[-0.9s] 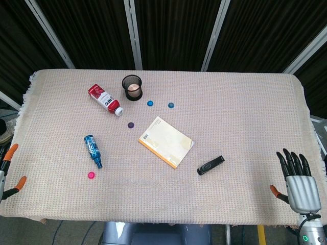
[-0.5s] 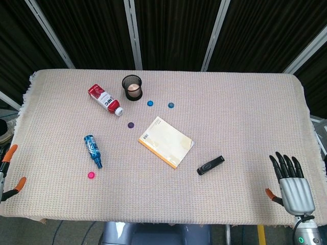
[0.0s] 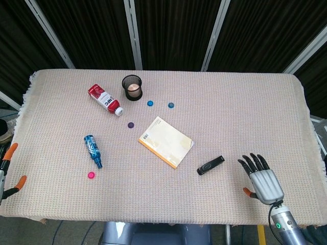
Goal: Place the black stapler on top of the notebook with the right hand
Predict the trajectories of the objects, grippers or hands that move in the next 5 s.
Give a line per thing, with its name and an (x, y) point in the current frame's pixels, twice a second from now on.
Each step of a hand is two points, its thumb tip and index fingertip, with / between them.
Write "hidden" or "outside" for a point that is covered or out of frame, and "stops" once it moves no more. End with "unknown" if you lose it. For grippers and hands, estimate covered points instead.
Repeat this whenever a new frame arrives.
black stapler: (211, 165) (211, 165) (211, 165) (211, 168) (206, 164) (185, 162) (175, 154) (173, 149) (175, 147) stops
left robot hand: (25, 176)/(16, 143) (24, 176)/(15, 144) (25, 176)/(16, 143) (25, 174)/(17, 142) (26, 173)/(17, 140) (25, 172)/(16, 140) (21, 171)/(11, 139) stops
right robot hand: (244, 188)/(239, 160) (228, 183)/(221, 159) (216, 178)/(210, 159) (213, 175)/(208, 158) (208, 171)/(203, 154) (188, 169)/(181, 152) (177, 161)/(169, 144) (175, 156)/(168, 139) (176, 154)/(167, 132) (181, 151)/(170, 124) (210, 152)/(203, 122)

